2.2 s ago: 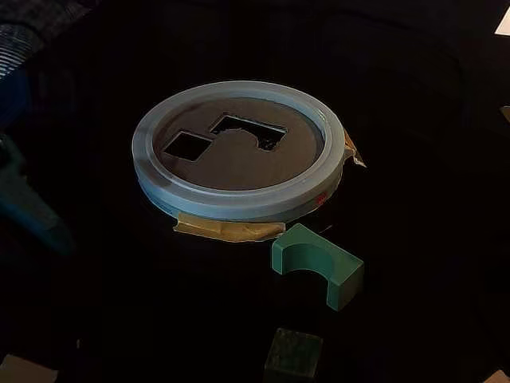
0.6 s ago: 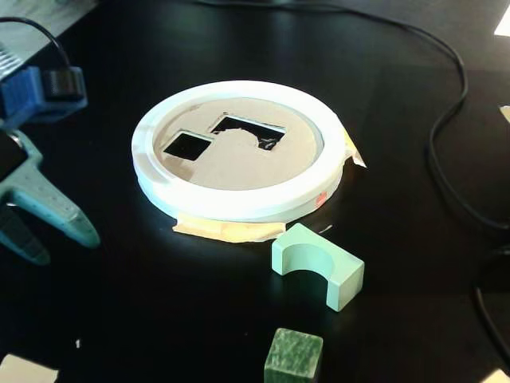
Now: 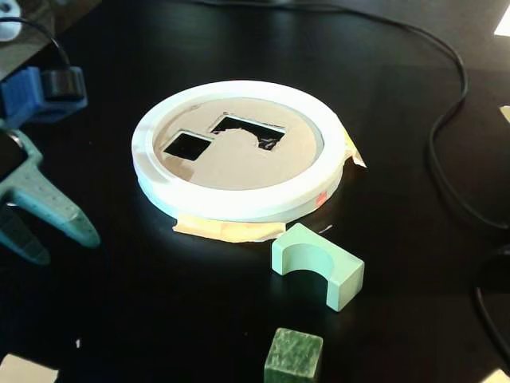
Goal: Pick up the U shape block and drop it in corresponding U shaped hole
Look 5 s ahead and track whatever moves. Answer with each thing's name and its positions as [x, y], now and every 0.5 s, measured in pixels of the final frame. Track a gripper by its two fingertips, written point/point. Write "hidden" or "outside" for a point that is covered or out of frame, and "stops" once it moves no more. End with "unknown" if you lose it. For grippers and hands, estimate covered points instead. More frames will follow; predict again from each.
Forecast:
light green U-shaped block: [319, 265] [319, 265] [319, 265] [319, 265] [319, 265] [319, 265] [319, 265] [319, 265] [319, 265] [304, 270] [283, 274]
gripper: [57, 262]/[97, 250] [56, 263]/[95, 252] [56, 263]/[95, 252] [71, 221]/[103, 196] [104, 130]/[135, 83] [273, 128]/[334, 84] [332, 224]/[395, 186] [319, 251]/[382, 219] [307, 273]/[365, 239] [290, 281]/[328, 259] [286, 278]/[286, 278]

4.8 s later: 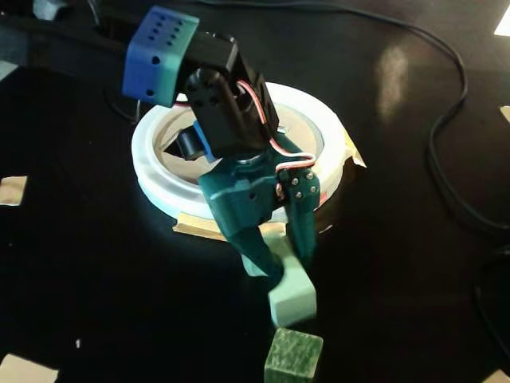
light green U-shaped block: [282, 277] [284, 270] [300, 176] [264, 74] [249, 76] [248, 111] [246, 122] stops
gripper: [287, 278]/[293, 274] [288, 275]/[288, 275] [312, 180]/[312, 180] [268, 69]/[268, 69] [247, 86]/[247, 86] [247, 114]/[247, 114] [242, 127]/[245, 124] [240, 129]/[269, 93] [252, 100]/[284, 60] [255, 105]/[287, 65] [256, 125]/[292, 86]

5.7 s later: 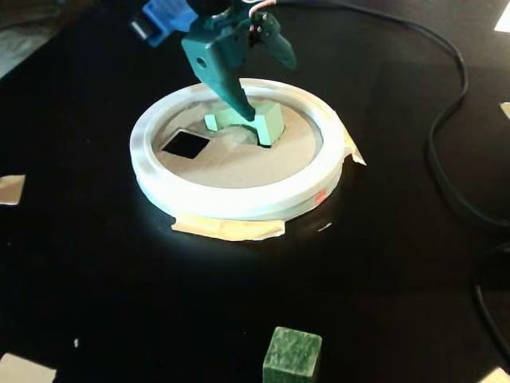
gripper: [252, 118]/[285, 80] [255, 134]/[290, 96] [248, 133]/[286, 98] [257, 108]/[295, 68] [274, 106]/[313, 64] [258, 129]/[294, 92] [259, 93]/[296, 53] [203, 128]/[264, 104] [124, 167]/[217, 146] [61, 199]/[123, 169] [86, 250]/[132, 210]

